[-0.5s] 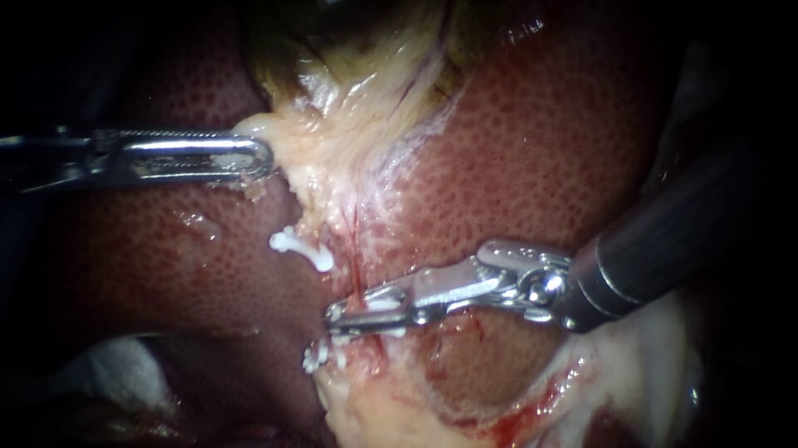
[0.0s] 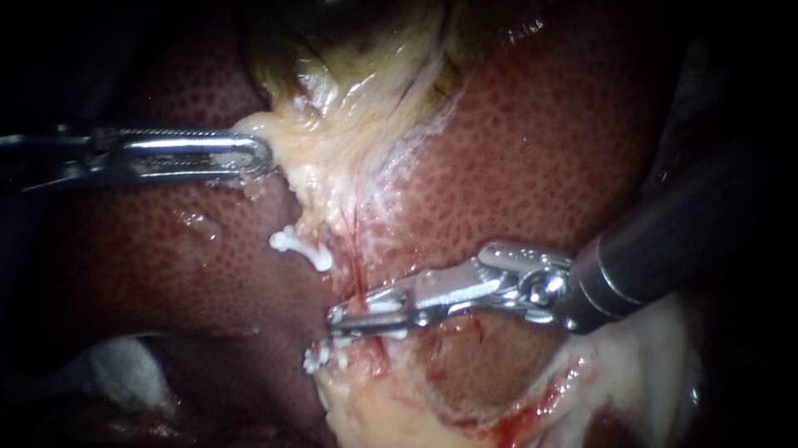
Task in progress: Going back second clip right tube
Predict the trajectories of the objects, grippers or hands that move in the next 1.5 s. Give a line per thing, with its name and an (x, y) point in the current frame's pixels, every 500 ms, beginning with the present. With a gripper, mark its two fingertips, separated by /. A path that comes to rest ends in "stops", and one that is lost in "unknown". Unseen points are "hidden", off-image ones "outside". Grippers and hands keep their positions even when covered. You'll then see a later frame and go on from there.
right gripper: (330, 315)/(330, 330) (377, 270)/(354, 326) (416, 252)/(414, 311) (481, 214)/(484, 281)

